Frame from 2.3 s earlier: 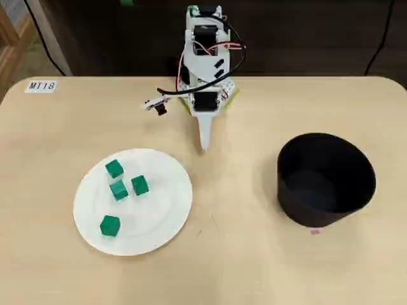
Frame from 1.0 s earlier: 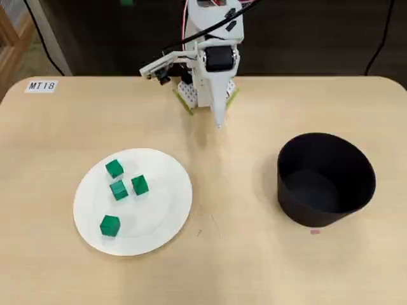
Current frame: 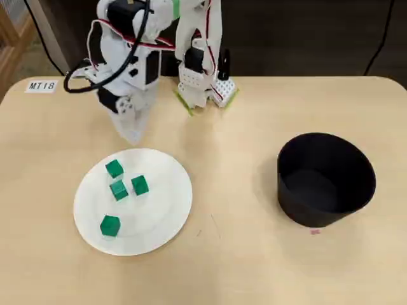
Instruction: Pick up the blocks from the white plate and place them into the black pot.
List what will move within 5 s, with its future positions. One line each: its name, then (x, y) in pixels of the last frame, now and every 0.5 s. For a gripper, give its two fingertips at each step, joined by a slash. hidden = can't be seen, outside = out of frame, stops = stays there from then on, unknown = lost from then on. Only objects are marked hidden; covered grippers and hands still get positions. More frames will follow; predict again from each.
green cube: (114, 168) (114, 168) (114, 168) (114, 168) (114, 168) (116, 168) (112, 160) (226, 152) (310, 157) (320, 170) (330, 184)
gripper: (133, 142)/(133, 142) (120, 130)/(120, 130) (124, 145)/(108, 154) (127, 149)/(107, 164) (124, 157)/(101, 172) (125, 162)/(113, 171) (110, 162)/(101, 167) (261, 152)/(263, 156) (324, 168)/(333, 171) (318, 179)/(337, 187) (279, 163)/(279, 163)

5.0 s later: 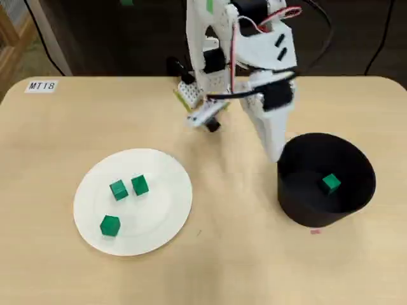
green cube: (110, 226) (110, 226) (110, 226) (110, 226) (110, 226) (110, 226) (110, 226) (121, 225) (171, 201) (221, 177) (302, 153)
gripper: (279, 163)/(279, 163) (158, 175)/(158, 175) (120, 185)/(120, 185) (113, 194)/(105, 217) (119, 204)/(104, 239) (120, 207)/(99, 246) (116, 216)/(94, 251) (114, 223)/(107, 232) (101, 231)/(93, 240) (160, 200)/(156, 209) (318, 152)/(328, 156)

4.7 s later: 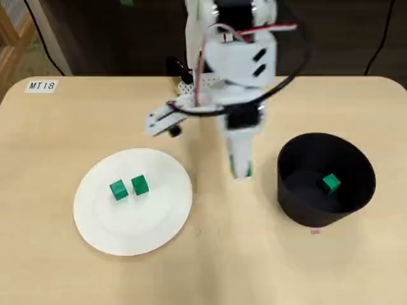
green cube: (241, 167) (342, 144) (334, 165) (321, 192) (313, 208) stops
gripper: (234, 170)/(238, 177) (338, 151)/(349, 153) (331, 172)/(346, 176) (261, 166)/(261, 166) (156, 163)/(156, 163) (126, 166)/(126, 166) (117, 172)/(117, 172) (119, 167)/(120, 191) (119, 166)/(121, 195) (123, 168)/(126, 197) (123, 172)/(123, 185)

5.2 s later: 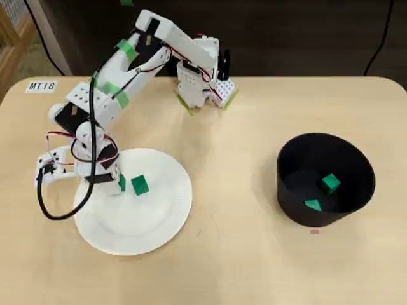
green cube: (118, 183) (97, 187) (308, 159) (312, 165) (316, 171) (312, 174) (310, 177) stops
gripper: (124, 174)/(124, 183) (102, 184)/(99, 193) (313, 158)/(324, 162) (327, 151)/(338, 153) (315, 170)/(326, 174) (313, 168)/(348, 181) (287, 159)/(287, 159) (171, 166)/(171, 166) (150, 158)/(150, 158) (151, 159)/(125, 169) (149, 169)/(123, 183)

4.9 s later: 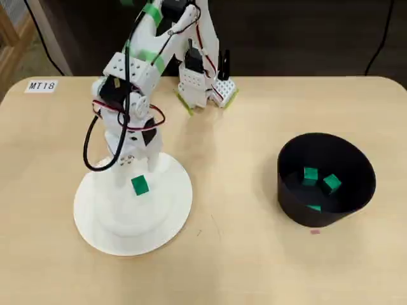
green cube: (140, 185) (140, 185) (141, 185) (179, 172) (242, 152) (317, 156) (322, 165) (318, 189) (307, 187) stops
gripper: (150, 166)/(125, 179) (148, 175)/(123, 191) (151, 175)/(142, 182) (124, 203)/(115, 210) (260, 152)/(267, 152) (316, 162)/(325, 162) (321, 170)/(330, 170) (314, 164)/(330, 163) (219, 154)/(219, 154) (204, 151)/(204, 151) (201, 157)/(201, 157)

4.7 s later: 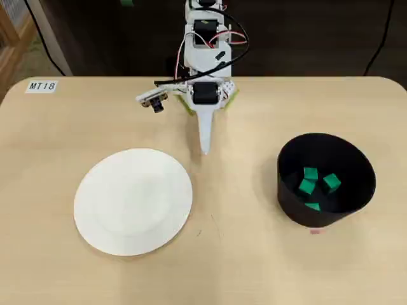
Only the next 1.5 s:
gripper: (204, 152)/(204, 152) (201, 159)/(201, 159) stops

